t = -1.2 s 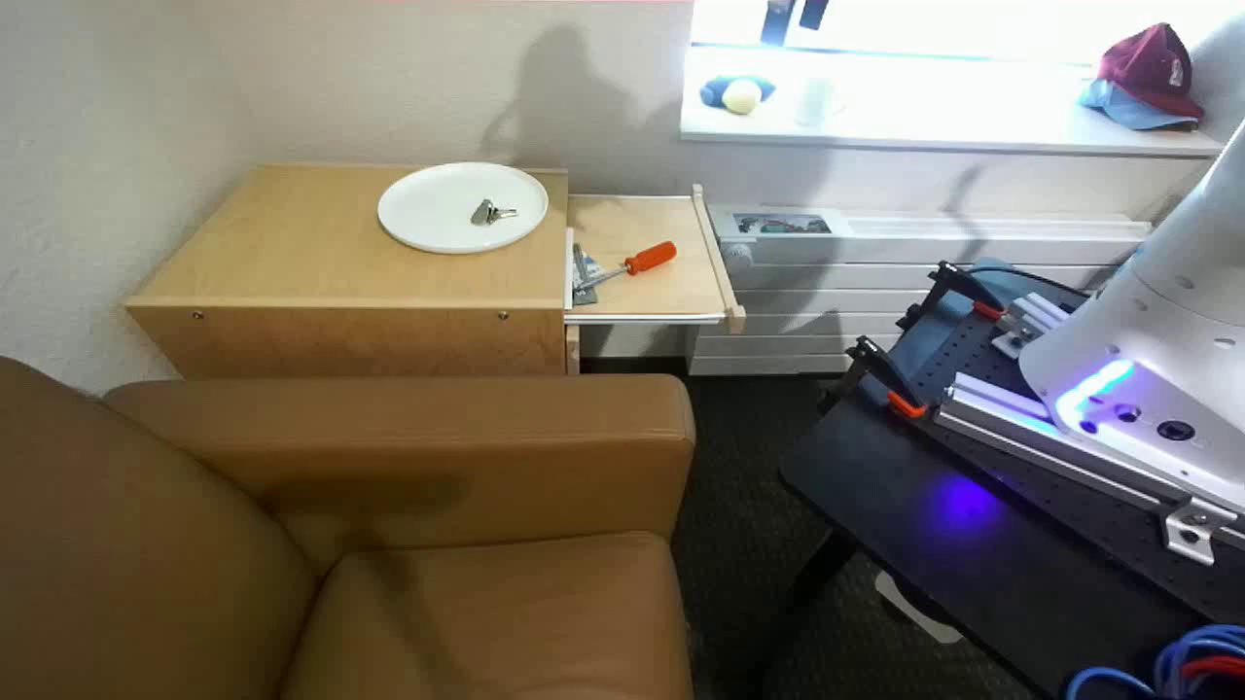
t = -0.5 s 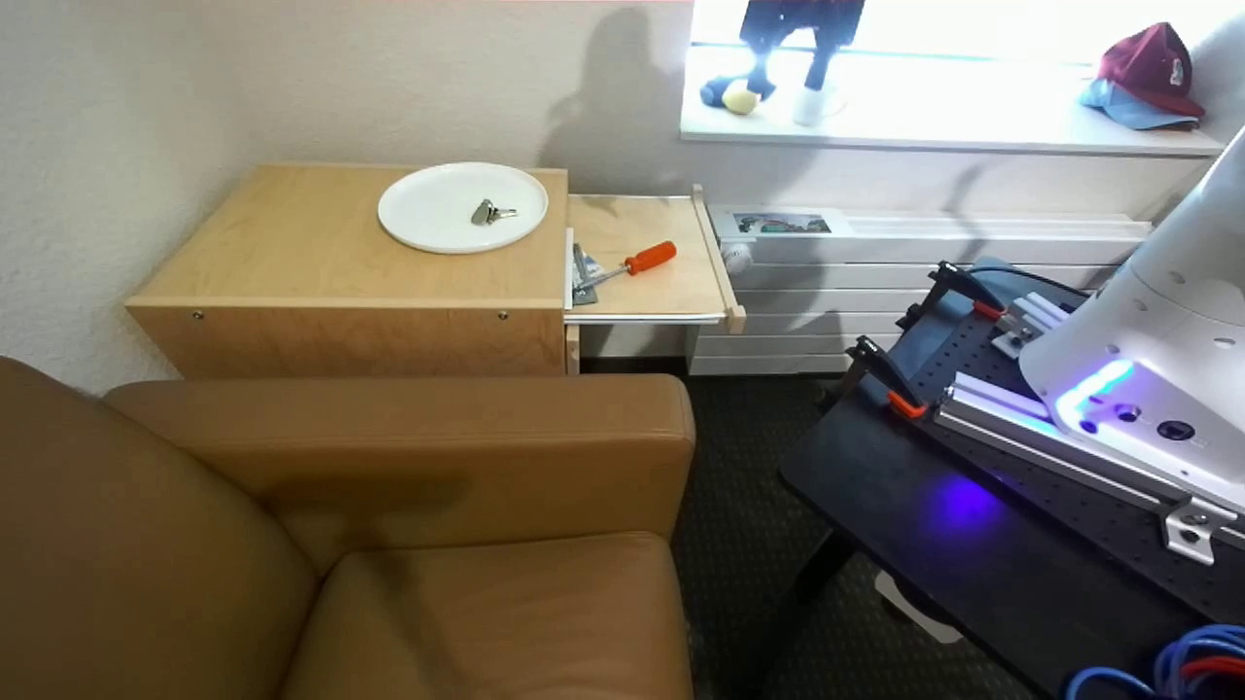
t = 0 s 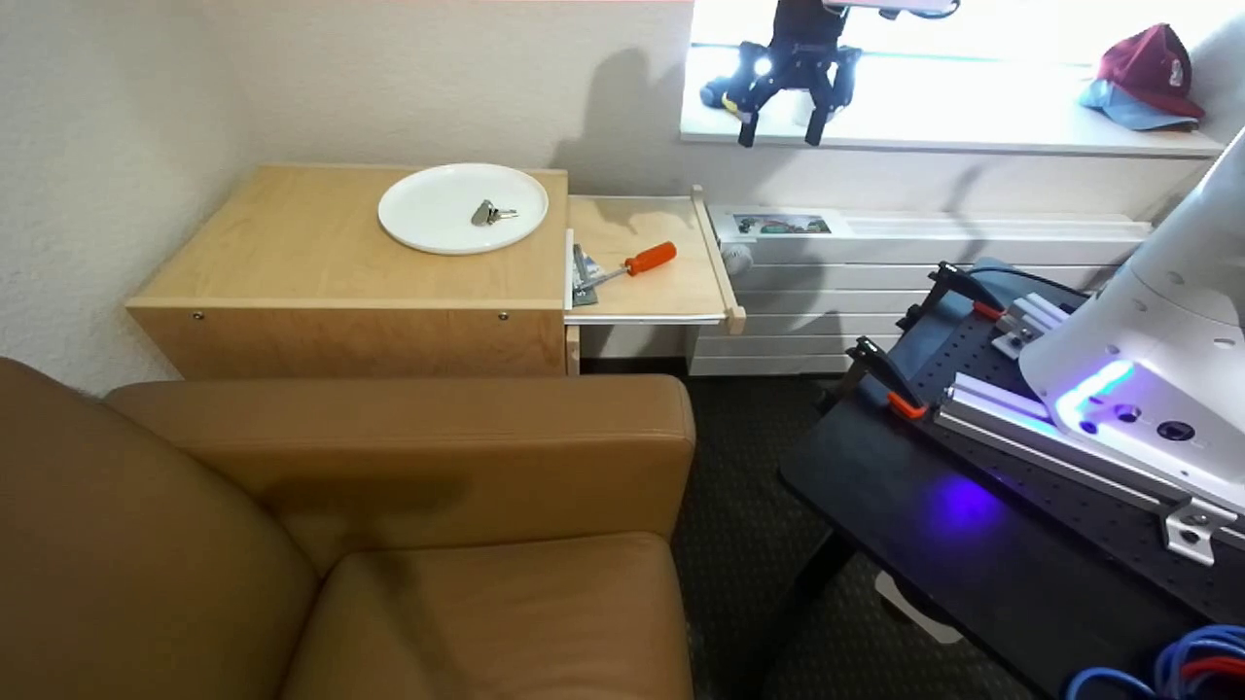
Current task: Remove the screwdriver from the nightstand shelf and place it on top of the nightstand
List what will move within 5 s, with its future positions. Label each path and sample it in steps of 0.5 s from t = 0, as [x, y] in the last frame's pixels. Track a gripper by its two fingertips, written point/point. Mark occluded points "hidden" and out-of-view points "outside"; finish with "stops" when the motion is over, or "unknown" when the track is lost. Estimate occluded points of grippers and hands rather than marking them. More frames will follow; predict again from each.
orange-handled screwdriver: [630, 266] [630, 266] [630, 266] [630, 266] [630, 266] [630, 266] [630, 266] [631, 266] [638, 258] [646, 250] [645, 222]
gripper: [806, 141]/[747, 143] [751, 190]/[685, 181] [735, 207]/[671, 194] [704, 223]/[655, 200] [679, 242]/[645, 213] [682, 258]/[651, 230] [675, 267]/[646, 238] [674, 273]/[652, 251] [669, 269]/[659, 259] [685, 256]/[672, 248] [686, 206]/[667, 198]

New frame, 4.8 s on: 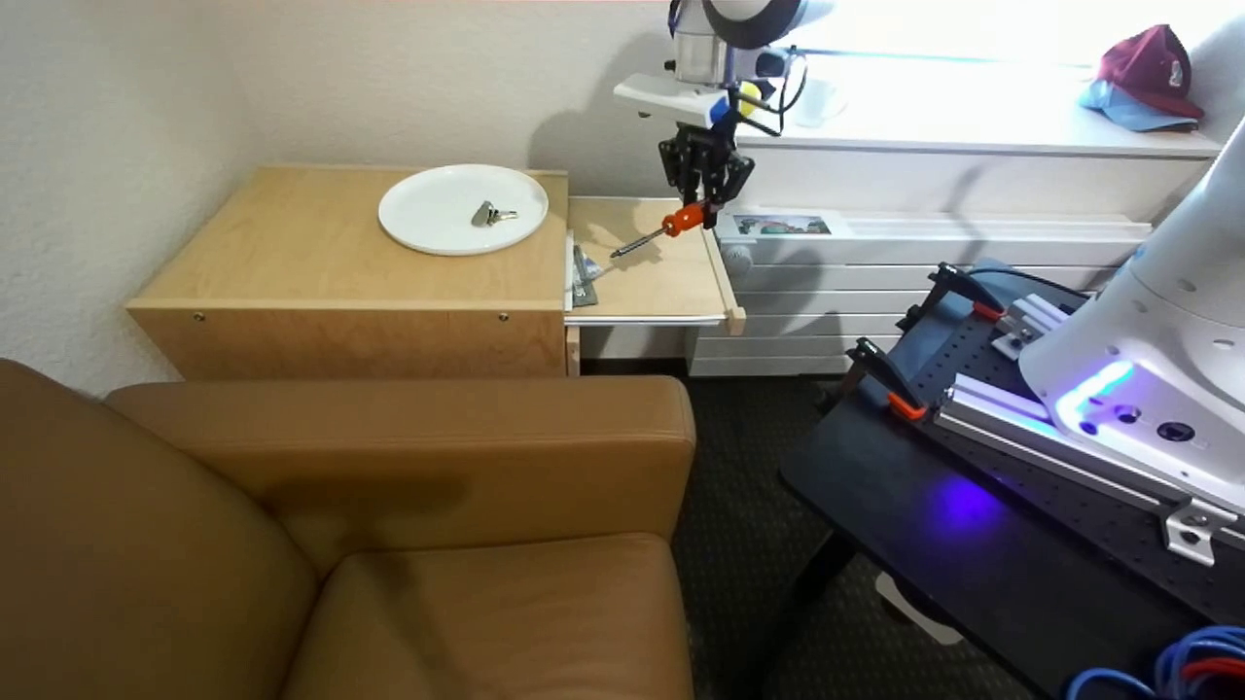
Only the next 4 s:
orange-handled screwdriver: [663, 229] [617, 211] [570, 215] [490, 220] [466, 222] [475, 240] [484, 257] stops
gripper: [706, 224]/[689, 218] [649, 204]/[630, 194] [638, 223]/[624, 212] [523, 236]/[521, 222] [527, 242]/[525, 228] [530, 256]/[529, 243] [532, 270]/[531, 256] [525, 281]/[526, 268] [526, 290]/[530, 264]

